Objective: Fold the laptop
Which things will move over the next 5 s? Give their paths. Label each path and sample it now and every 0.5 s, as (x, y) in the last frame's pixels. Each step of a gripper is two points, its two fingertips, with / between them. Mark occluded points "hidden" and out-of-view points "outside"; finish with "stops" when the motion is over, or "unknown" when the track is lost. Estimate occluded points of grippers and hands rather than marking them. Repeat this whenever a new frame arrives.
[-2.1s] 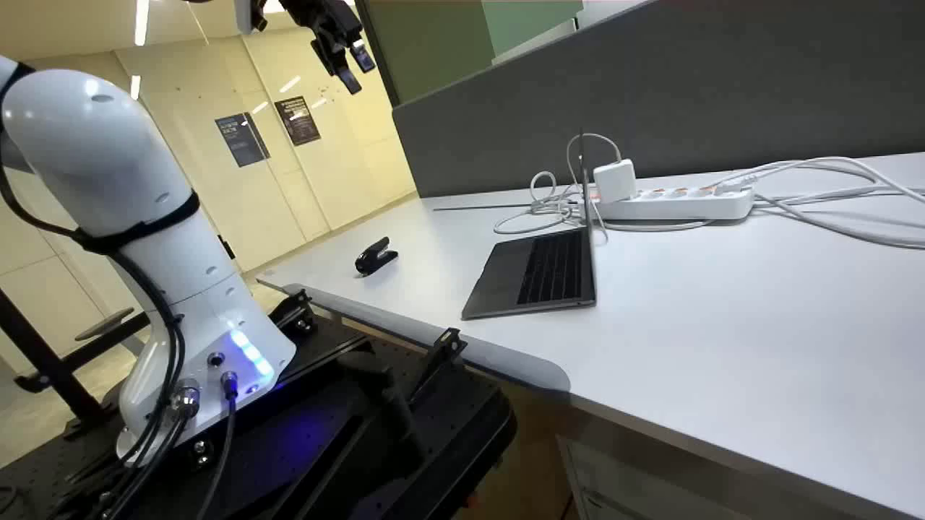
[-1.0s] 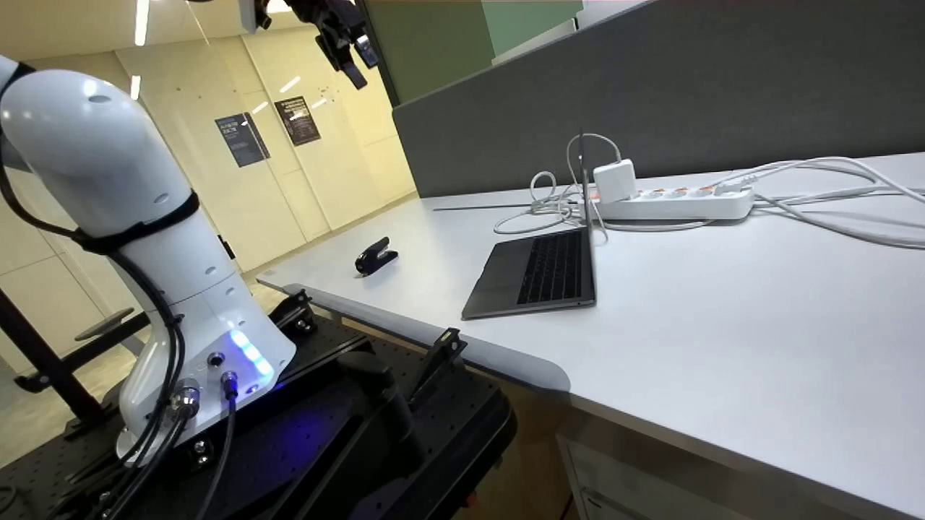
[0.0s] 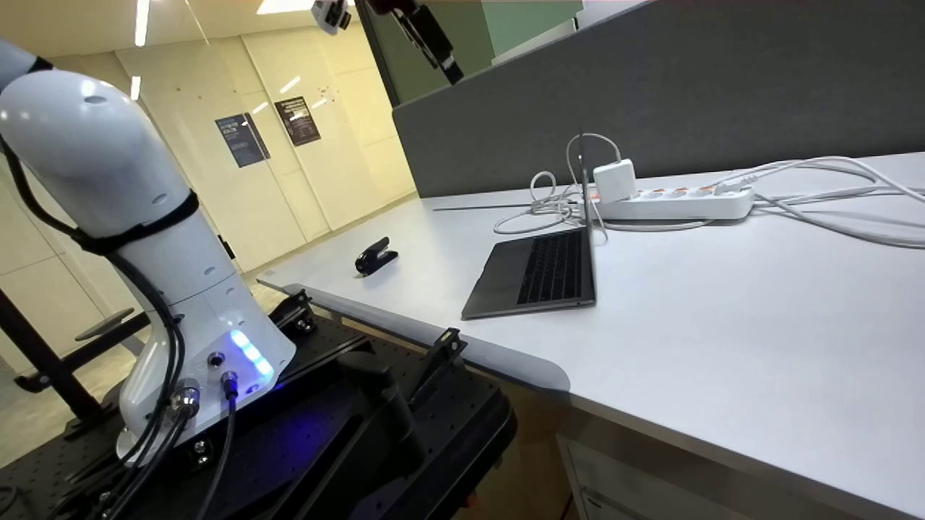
gripper: (458, 77)/(440, 64) (452, 96)/(430, 71) (464, 93)/(447, 65) (461, 97)/(459, 62) (448, 90)/(456, 56) (480, 92)/(490, 59) (548, 82)/(560, 54) (566, 108)/(569, 88) (570, 113)/(572, 93) (614, 107)/(607, 93) (631, 111)/(616, 105)

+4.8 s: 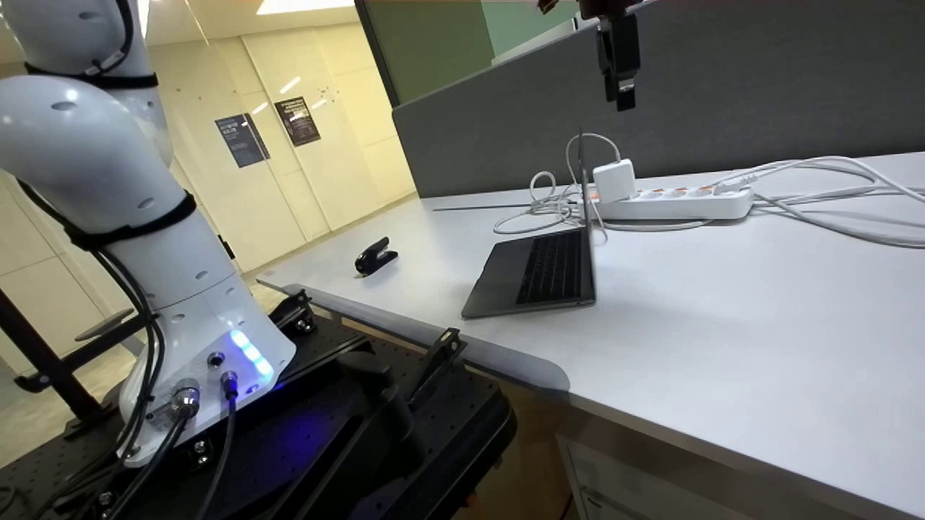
grey laptop with stickers: (546, 257) (546, 257) (546, 257) (546, 257) (543, 256) (540, 254) (533, 256) (529, 261) (529, 269) stops
gripper: (626, 108)/(614, 100) (632, 122)/(616, 115) (606, 144)/(594, 130) (601, 146)/(591, 131) (584, 155)/(582, 135) (552, 161)/(552, 139) (524, 183)/(525, 161) (503, 209)/(506, 188) (492, 230)/(496, 210) (492, 249)/(496, 228) (497, 243)/(498, 221)

